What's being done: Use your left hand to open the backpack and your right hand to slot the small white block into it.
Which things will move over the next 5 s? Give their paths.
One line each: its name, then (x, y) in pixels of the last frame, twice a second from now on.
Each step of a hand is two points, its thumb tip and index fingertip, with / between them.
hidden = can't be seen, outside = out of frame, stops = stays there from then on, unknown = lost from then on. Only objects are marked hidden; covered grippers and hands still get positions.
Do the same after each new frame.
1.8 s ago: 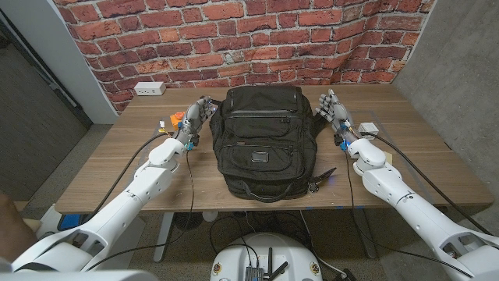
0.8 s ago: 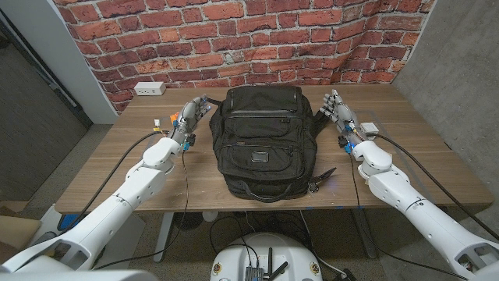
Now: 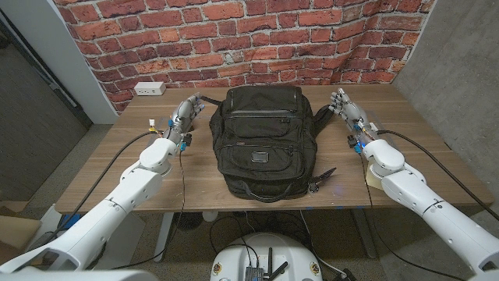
left robot hand: (194, 97)/(199, 94) (193, 97)/(197, 95) (192, 98)/(195, 96) (193, 101)/(196, 98) (193, 102)/(197, 100) (194, 104)/(197, 102) (194, 105)/(197, 103) (194, 105)/(198, 103) (195, 106)/(199, 103) (196, 108)/(200, 105) (196, 110)/(200, 108)
right robot hand: (341, 89)/(332, 94) (344, 88)/(337, 93) (345, 87)/(341, 92) (349, 91)/(351, 91) (352, 93)/(356, 91) (356, 97)/(359, 93) (357, 102)/(363, 95) (359, 108)/(367, 98) (361, 114)/(368, 102) (361, 121)/(368, 106) (361, 128)/(367, 109)

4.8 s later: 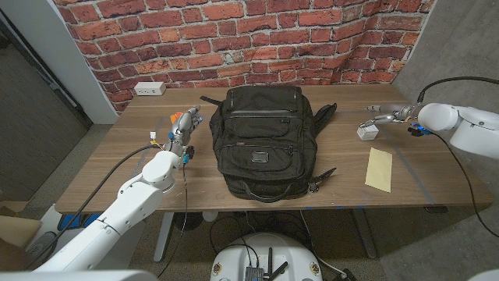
right robot hand: (360, 126)/(367, 108) (363, 130)/(366, 109) (366, 133)/(365, 112) (370, 134)/(364, 113) (374, 134)/(363, 115) (374, 135)/(363, 117) (373, 136)/(363, 119) (373, 136)/(363, 120) (372, 135)/(363, 121) stops

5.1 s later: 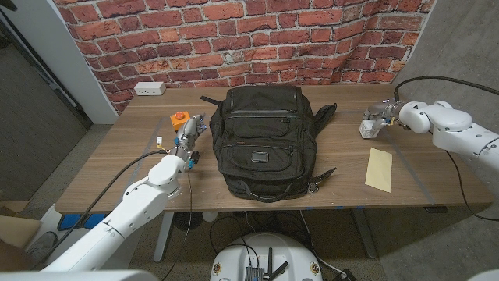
small white block: (370, 130) (369, 126) (369, 124) (368, 123) (366, 122) (364, 121) (362, 120) stops
left robot hand: (200, 116)/(204, 114) (199, 116)/(203, 114) (198, 115)/(203, 113) (196, 113)/(200, 112) (194, 113)/(196, 110) (195, 115)/(195, 109) (196, 117)/(196, 110) (199, 123)/(198, 111) (203, 131)/(203, 113) (204, 139)/(207, 117) (204, 148)/(210, 122)
right robot hand: (372, 131)/(364, 118) (371, 128)/(364, 115) (371, 125)/(364, 112) (370, 124)/(363, 112) (367, 123)/(362, 110) (365, 121)/(360, 109) (363, 120)/(358, 108) (361, 118)/(357, 107) stops

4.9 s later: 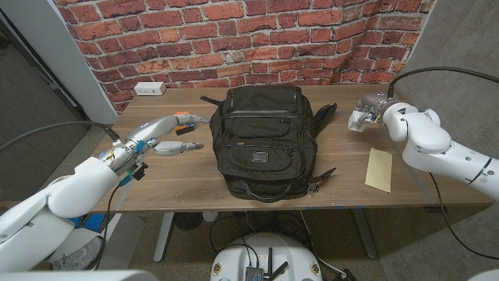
left robot hand: (203, 146)/(209, 121) (205, 157)/(214, 128) (208, 165)/(220, 134) (212, 169)/(224, 138) (216, 173)/(228, 141) (221, 175)/(232, 144) (222, 178)/(235, 147) (221, 180)/(237, 150) stops

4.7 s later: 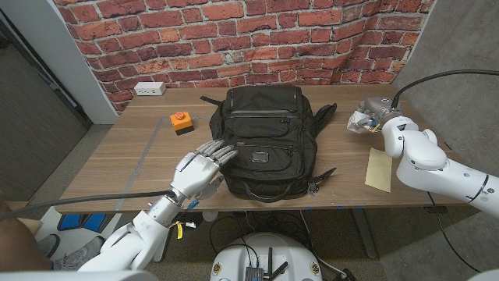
left robot hand: (223, 178)/(237, 152) (222, 176)/(237, 153) (221, 174)/(236, 155) (221, 169)/(234, 155) (221, 164)/(231, 154) (220, 158)/(229, 151) (222, 152)/(231, 145) (225, 145)/(233, 138) (228, 137)/(236, 130) (231, 128)/(238, 121) (237, 121)/(242, 114)
right robot hand: (358, 123)/(358, 110) (358, 124)/(358, 110) (358, 124)/(358, 111) (357, 124)/(357, 111) (356, 123)/(356, 110) (354, 123)/(355, 109) (351, 122)/(353, 107) (349, 121)/(352, 106) (349, 125)/(352, 109) (349, 127)/(353, 110) (349, 131)/(355, 113)

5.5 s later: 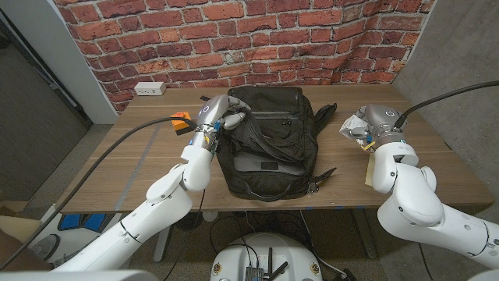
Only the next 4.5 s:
small white block: (353, 128) (354, 129) (351, 133) (346, 135) (344, 137) (341, 139) (338, 140) (333, 141) (325, 143) (317, 145)
left robot hand: (244, 115)/(250, 108) (250, 107)/(255, 101) (252, 101)/(256, 95) (250, 97)/(254, 91) (249, 91)/(250, 84) (248, 88)/(250, 81) (248, 85)/(250, 77) (248, 82)/(249, 75) stops
right robot hand: (350, 132)/(356, 114) (351, 133)/(358, 115) (348, 136)/(356, 118) (343, 139)/(352, 121) (340, 140)/(349, 123) (337, 142)/(347, 124) (335, 144)/(344, 126) (330, 145)/(340, 126) (323, 147)/(332, 128) (316, 149)/(324, 130)

